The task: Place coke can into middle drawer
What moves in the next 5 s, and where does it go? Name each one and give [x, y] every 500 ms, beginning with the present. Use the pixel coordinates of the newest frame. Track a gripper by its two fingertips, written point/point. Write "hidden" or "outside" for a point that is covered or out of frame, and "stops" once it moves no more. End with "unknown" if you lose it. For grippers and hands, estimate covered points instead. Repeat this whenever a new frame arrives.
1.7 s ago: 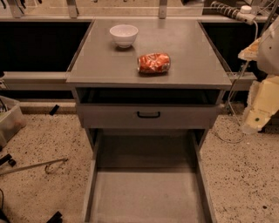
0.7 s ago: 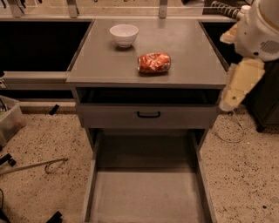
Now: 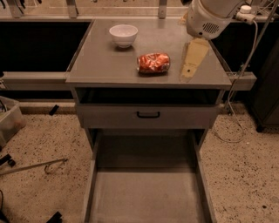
red coke can: [154, 63] [154, 63] [154, 63] [154, 63] [154, 64] [154, 64] [154, 64] [154, 62] [159, 59] [165, 58] [173, 77]
robot gripper: [184, 80]/[181, 22] [179, 77]/[175, 20] [170, 74]/[167, 22] [159, 72]/[159, 27] [153, 75]/[156, 35] [151, 77]/[154, 39] [148, 78]/[152, 43] [148, 73]/[150, 52] [153, 70]/[154, 49] [159, 70]/[159, 46] [167, 90]/[165, 63]

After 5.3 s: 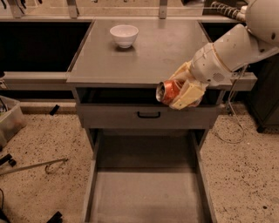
red coke can: [179, 94] [176, 95] [166, 100] [157, 126] [153, 142] [152, 154] [152, 166] [152, 178] [153, 181] [147, 188] [146, 191]
robot gripper: [174, 107]/[170, 80] [170, 108]/[167, 82] [161, 112]/[159, 87] [151, 137]/[151, 114] [146, 152]/[146, 130] [146, 164]/[147, 143] [146, 176]/[147, 156] [146, 186]/[148, 168] [146, 189]/[149, 171] [140, 195]/[144, 178] [139, 198]/[143, 181]

